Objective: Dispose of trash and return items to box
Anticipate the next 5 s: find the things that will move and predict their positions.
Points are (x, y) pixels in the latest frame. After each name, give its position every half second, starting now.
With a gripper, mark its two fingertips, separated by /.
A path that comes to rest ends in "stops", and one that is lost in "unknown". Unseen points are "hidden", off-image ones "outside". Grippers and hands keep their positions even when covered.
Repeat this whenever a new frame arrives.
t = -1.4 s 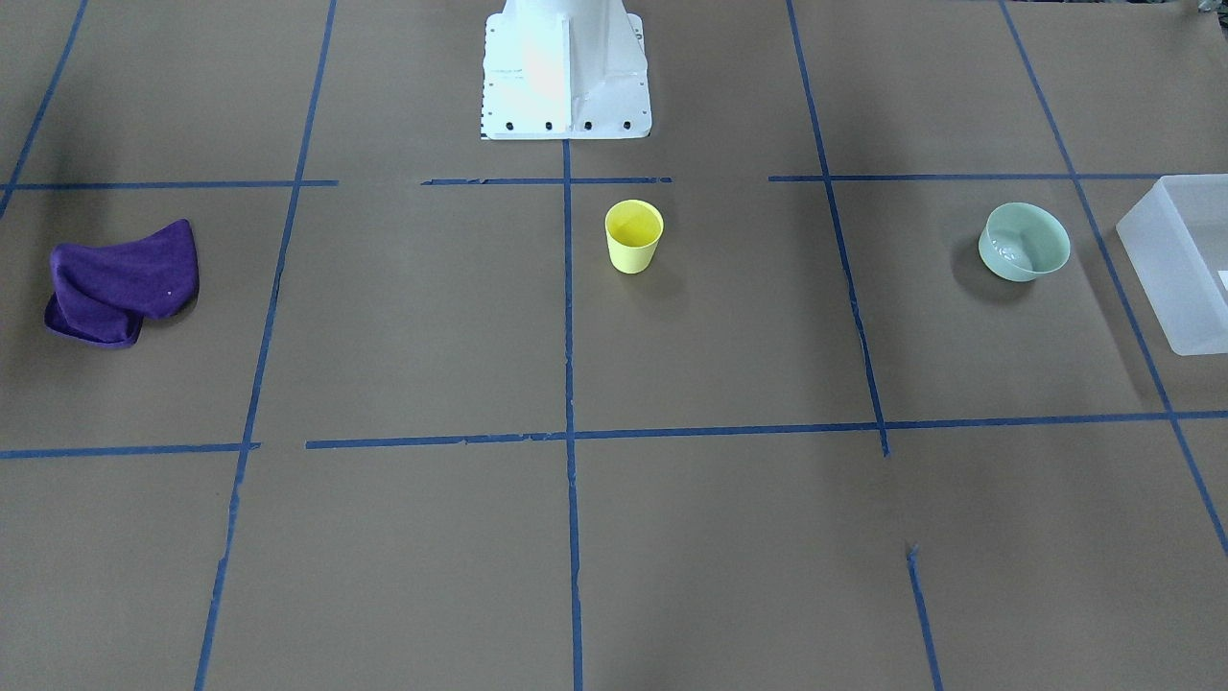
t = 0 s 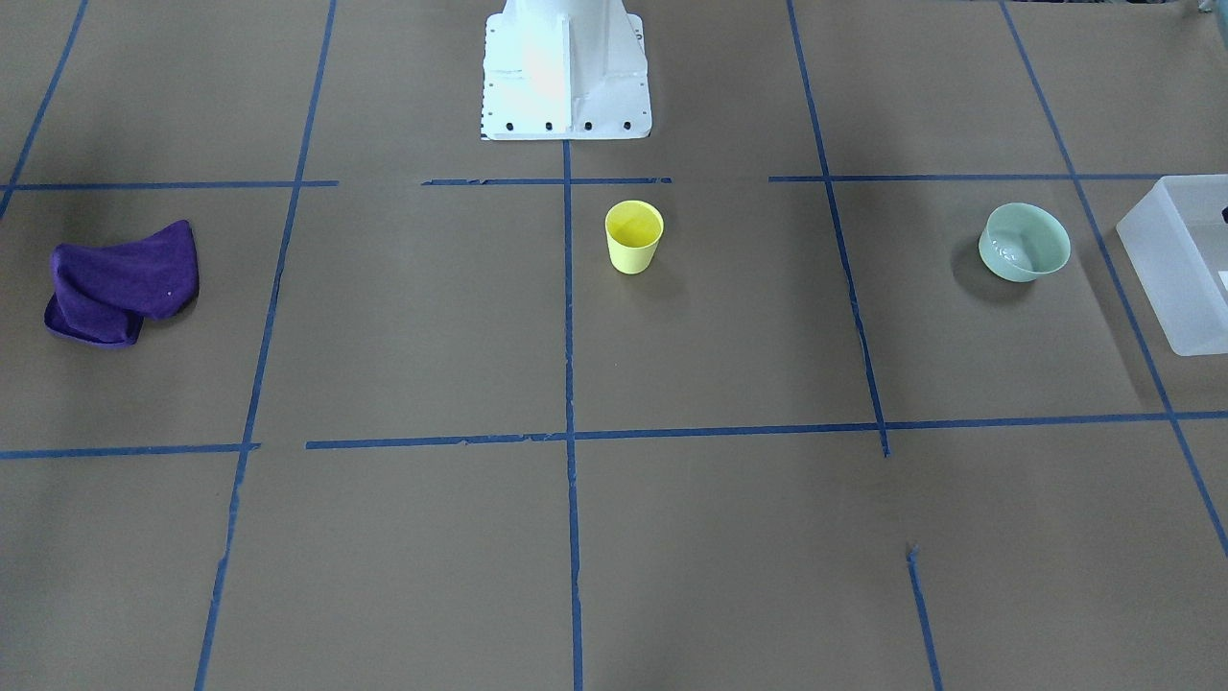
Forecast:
yellow cup: (633, 236) (633, 236) (633, 236) (633, 236) (633, 236) (633, 236) (649, 238) (711, 247) (773, 255) hidden hidden
robot's left gripper: outside/(1226, 222) outside/(1218, 261) (1146, 316)/(1065, 280) (938, 275)/(865, 253) (758, 213)/(695, 214) (700, 221)/(658, 230) (682, 217)/(645, 223) (660, 219)/(656, 219) (736, 233)/(734, 233) (985, 255)/(983, 255) outside

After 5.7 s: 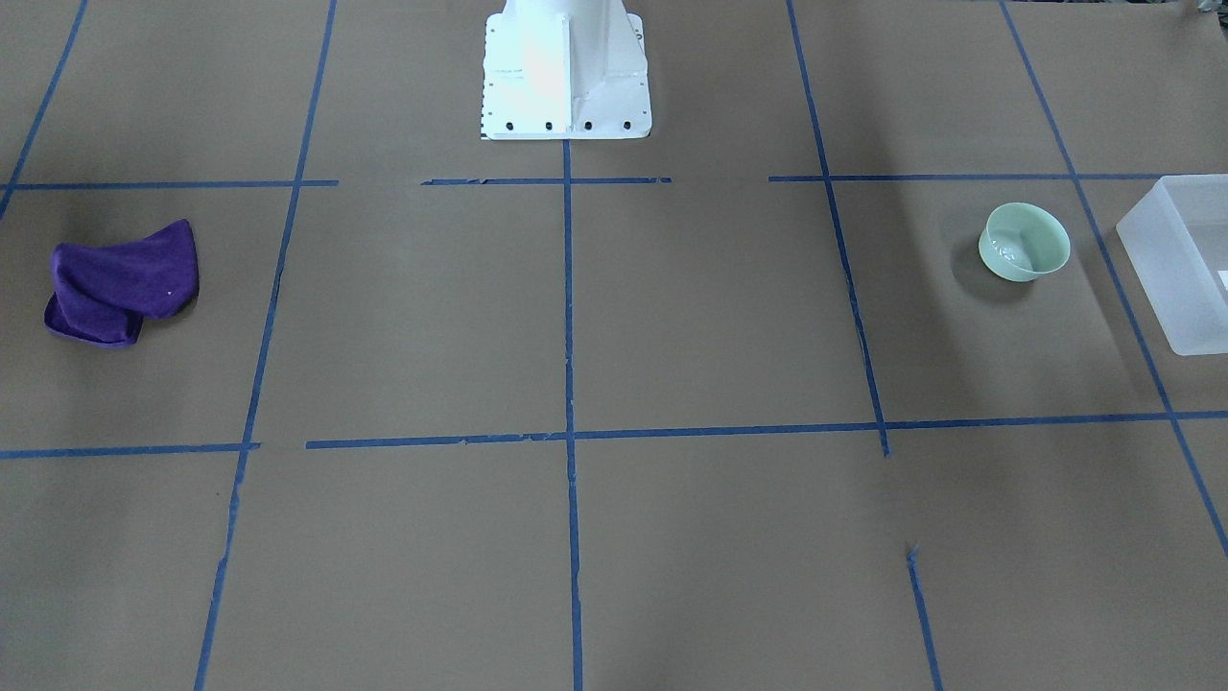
robot's left gripper: outside outside outside (1226, 219)/(1223, 216) outside/(1217, 217) outside/(1226, 217) outside outside outside stops
robot's right gripper: outside outside outside outside outside outside (29, 276)/outside (90, 257)/(6, 276) (113, 272)/(37, 292) (132, 284)/(83, 300) (116, 291)/(112, 292)

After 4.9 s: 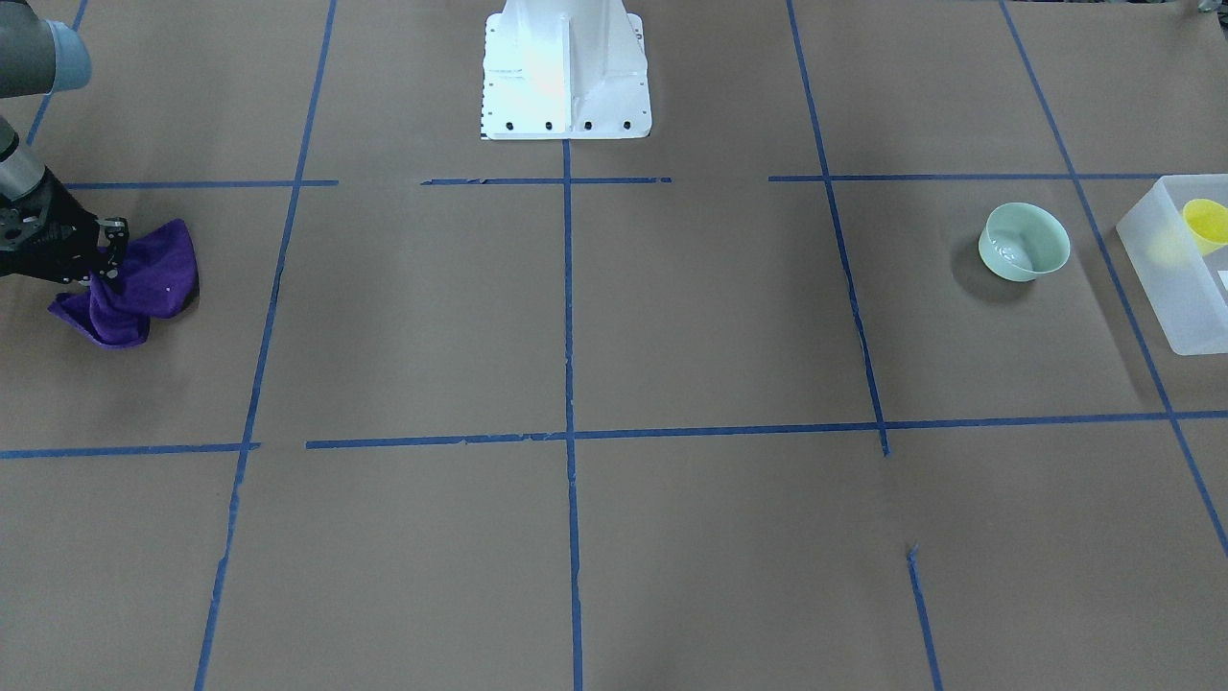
pale green bowl: (1023, 242) (1023, 242) (1023, 242) (1023, 242) (1023, 242) (1023, 242) (1023, 242) (1023, 242) (1016, 241) (1018, 235) (1044, 215)
robot's left gripper: outside outside outside outside outside outside outside/(1196, 236) (1143, 245)/(1088, 227) (1080, 253)/(1043, 242) (1041, 256)/(1039, 256) (1025, 230)/(1024, 229)
robot's right gripper: (118, 291)/(114, 292) (14, 287)/(9, 289) outside outside outside outside outside outside outside stops

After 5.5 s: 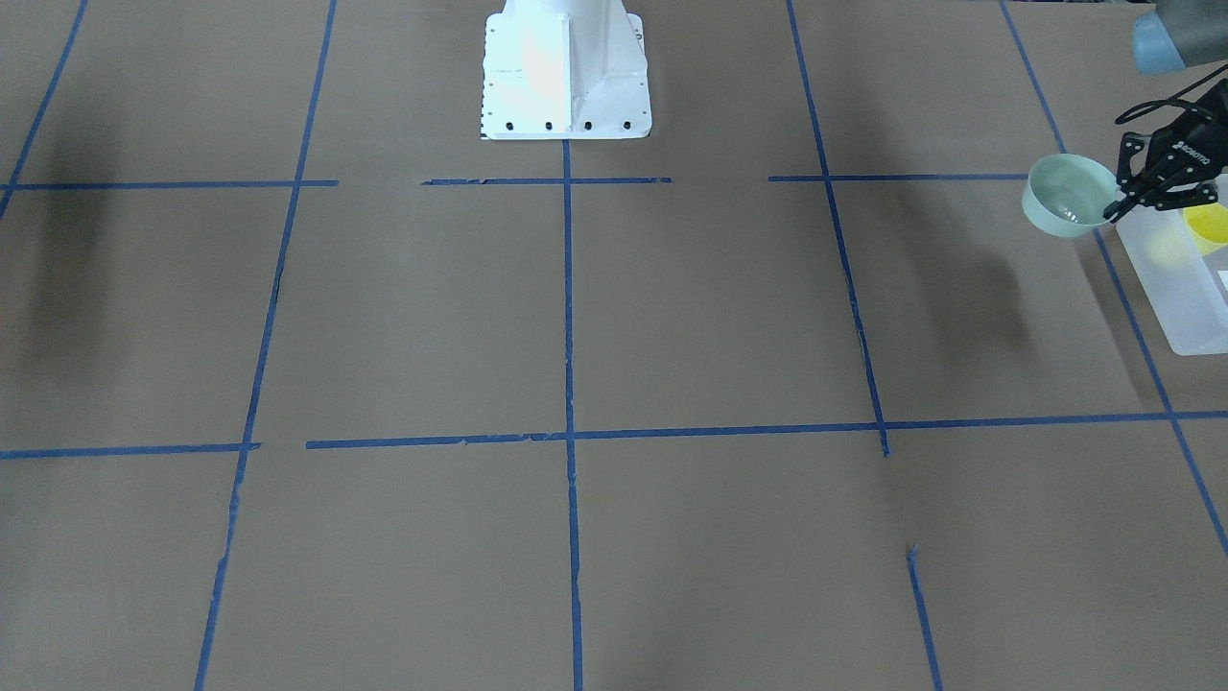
robot's left gripper: (1106, 219)/(1104, 218) outside outside outside outside outside outside outside outside outside outside

